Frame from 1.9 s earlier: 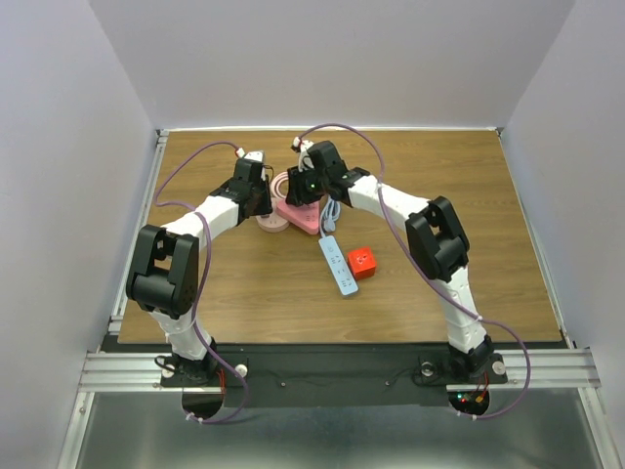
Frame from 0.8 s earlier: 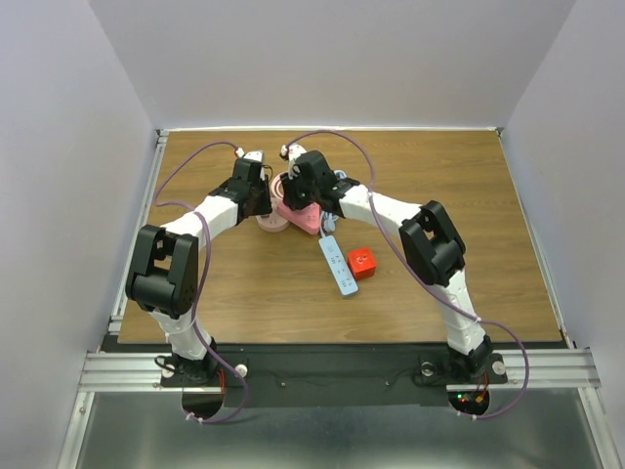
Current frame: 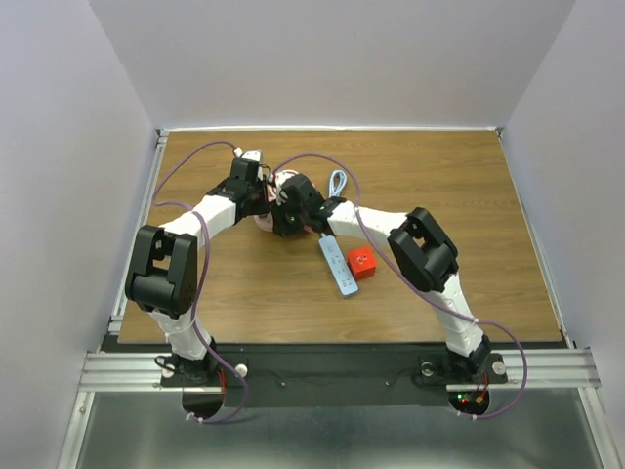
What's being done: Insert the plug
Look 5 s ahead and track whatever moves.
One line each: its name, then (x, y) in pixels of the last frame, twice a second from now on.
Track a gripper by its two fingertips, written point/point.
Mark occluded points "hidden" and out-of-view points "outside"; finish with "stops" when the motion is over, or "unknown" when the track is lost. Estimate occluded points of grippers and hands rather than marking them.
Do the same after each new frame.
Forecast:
pink triangular socket: (300, 213) (301, 211) (300, 212) (299, 212) (299, 211) (299, 211) (298, 211) (296, 211) (293, 210) (290, 208) (288, 205)
robot's right gripper: (274, 232)/(278, 230) (278, 251)/(291, 243) (290, 224)/(314, 213) (300, 213)/(324, 207) (299, 202)/(321, 200) (299, 201)/(317, 202) (297, 203)/(314, 204) (291, 204)/(309, 205) (289, 207)/(306, 208) (290, 205)/(303, 207) (289, 200)/(302, 202)

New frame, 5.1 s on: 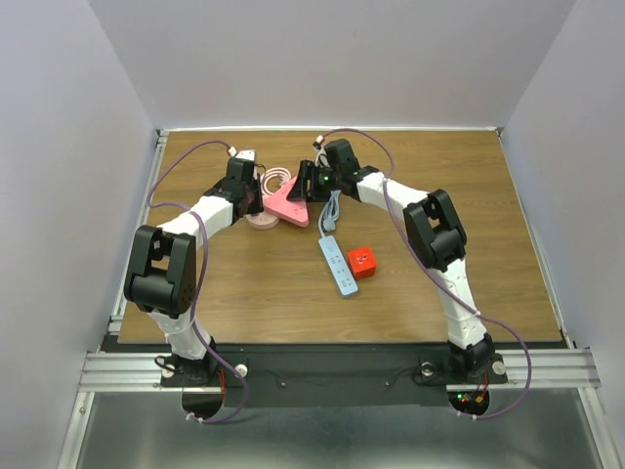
pink triangular socket: (288, 204) (288, 203) (287, 203) (287, 204) (288, 206) (292, 209) (295, 211) (274, 202) (257, 195) (246, 191) (243, 189)
round pink power strip with cord: (263, 212) (263, 212) (262, 212) (262, 212) (262, 213) (265, 215) (267, 215) (246, 210) (231, 207) (222, 205) (221, 204)
robot's left gripper: (252, 207)/(261, 206) (252, 206)/(260, 206) (251, 207)/(260, 206) (251, 207)/(260, 207) (251, 207)/(260, 207) (254, 209)/(263, 208) (255, 209)/(264, 209) (237, 206)/(246, 204) (202, 197)/(224, 189) (266, 164)/(295, 163) (306, 191)/(332, 194)
robot's right gripper: (288, 198)/(302, 200) (288, 199)/(303, 201) (288, 200)/(302, 202) (289, 202)/(304, 205) (289, 200)/(304, 203) (284, 206)/(308, 207) (297, 207)/(322, 208) (321, 195)/(348, 197) (349, 204)/(376, 208) (367, 192)/(396, 198) (374, 193)/(403, 200)

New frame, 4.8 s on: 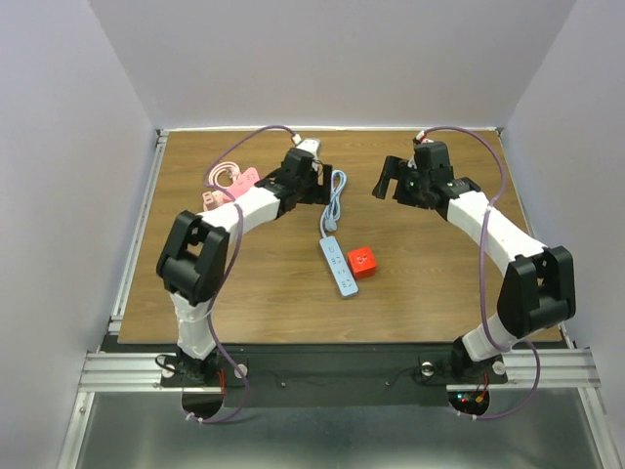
light blue power strip: (338, 265) (338, 265) (338, 264) (335, 255) (322, 230) stops
red cube plug: (361, 263) (361, 263) (361, 263) (361, 263) (361, 263) (361, 263) (361, 263) (361, 263) (363, 266) (363, 249) (367, 202)
robot's left gripper: (301, 191)/(328, 194) (310, 193)/(336, 197) (324, 211)/(335, 213) (329, 201)/(329, 201) (303, 177)/(323, 181) (302, 177)/(328, 187) (355, 223)/(373, 247) (357, 244)/(372, 270) (355, 253)/(368, 276) (358, 248)/(370, 265) (354, 161)/(369, 179)
robot's right gripper: (373, 192)/(401, 199) (374, 194)/(403, 200) (373, 194)/(402, 201) (370, 197)/(398, 203) (370, 208)/(398, 213) (376, 198)/(405, 203) (397, 186)/(424, 195) (395, 194)/(422, 202) (394, 199)/(421, 207) (402, 188)/(428, 197) (391, 163)/(403, 149)

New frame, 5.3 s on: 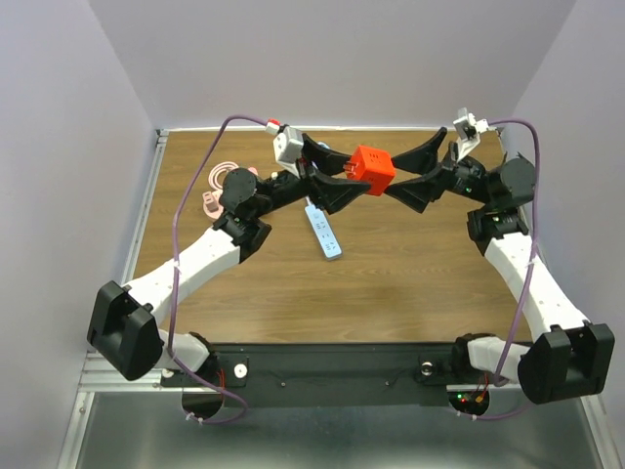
light blue power strip: (322, 230) (322, 230) (322, 230) (322, 230) (322, 230) (322, 230) (322, 230) (325, 232) (327, 234) (331, 239) (330, 240)
red cube plug: (371, 170) (373, 179) (374, 185) (372, 186) (371, 173) (377, 176) (383, 180) (381, 189) (375, 204) (374, 211) (364, 215)
robot's left gripper: (362, 161)/(371, 183) (364, 168)/(371, 191) (368, 175)/(371, 200) (359, 179)/(366, 205) (328, 179)/(346, 201) (309, 196)/(334, 198) (303, 213)/(328, 215) (307, 219)/(330, 222) (317, 215)/(330, 219) (328, 226)/(344, 235) (319, 224)/(341, 234)
robot's right gripper: (382, 185)/(387, 159) (375, 204)/(374, 169) (372, 197)/(372, 173) (368, 199)/(369, 176) (367, 176)/(376, 160) (372, 181)/(387, 171) (376, 187)/(392, 178) (375, 188)/(391, 178) (368, 207)/(383, 200) (368, 216)/(384, 209) (359, 220)/(374, 210)

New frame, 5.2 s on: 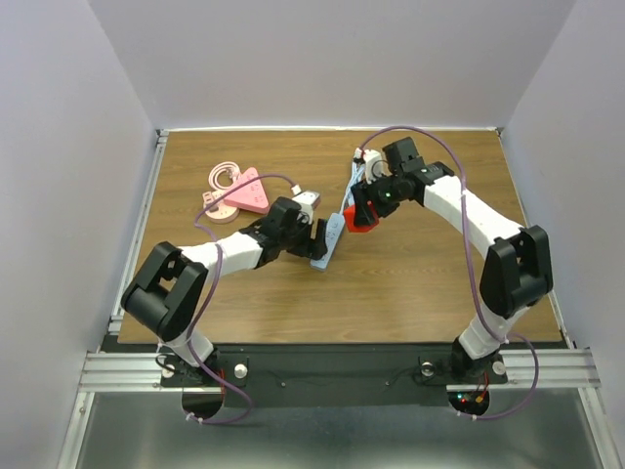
light blue power strip: (330, 240) (330, 240) (330, 240) (330, 240) (331, 241) (331, 241) (330, 241) (331, 241) (333, 241) (340, 244) (356, 257)
red cube plug: (360, 217) (340, 219) (339, 230) (339, 230) (340, 231) (341, 232) (345, 233) (347, 219) (369, 204) (399, 197) (400, 202)
robot's left gripper: (304, 242)/(326, 249) (289, 232)/(311, 235) (291, 231)/(313, 234) (293, 232)/(314, 235) (294, 233)/(315, 236) (295, 234)/(316, 237) (302, 241)/(322, 246) (308, 249)/(328, 255) (318, 249)/(339, 257) (327, 248)/(342, 256) (347, 260)/(358, 273)
robot's right gripper: (353, 222)/(368, 213) (334, 231)/(347, 218) (335, 237)/(347, 222) (335, 237)/(348, 222) (335, 240)/(348, 225) (336, 241)/(348, 225) (338, 242)/(350, 226) (340, 229)/(353, 213) (365, 212)/(384, 201) (390, 199)/(413, 192) (392, 202)/(415, 195)

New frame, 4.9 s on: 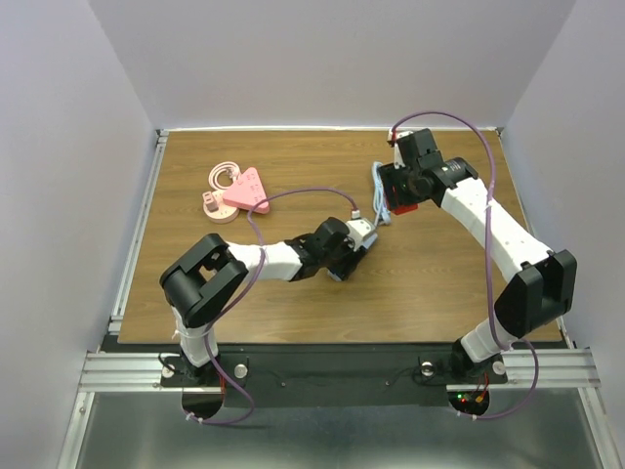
red cube plug: (402, 199) (384, 221) (369, 243) (368, 244) stops
robot's left gripper: (343, 256)/(355, 269) (333, 258)/(353, 279) (309, 233)/(333, 245) (311, 233)/(334, 245) (312, 234)/(334, 246) (312, 235)/(334, 247) (313, 237)/(335, 250) stops
robot's right gripper: (392, 201)/(415, 194) (377, 228)/(396, 219) (363, 250)/(380, 238) (360, 251)/(377, 238) (360, 257)/(376, 244) (360, 257)/(376, 244) (360, 258)/(375, 244) (358, 256)/(374, 243) (357, 255)/(372, 242) stops

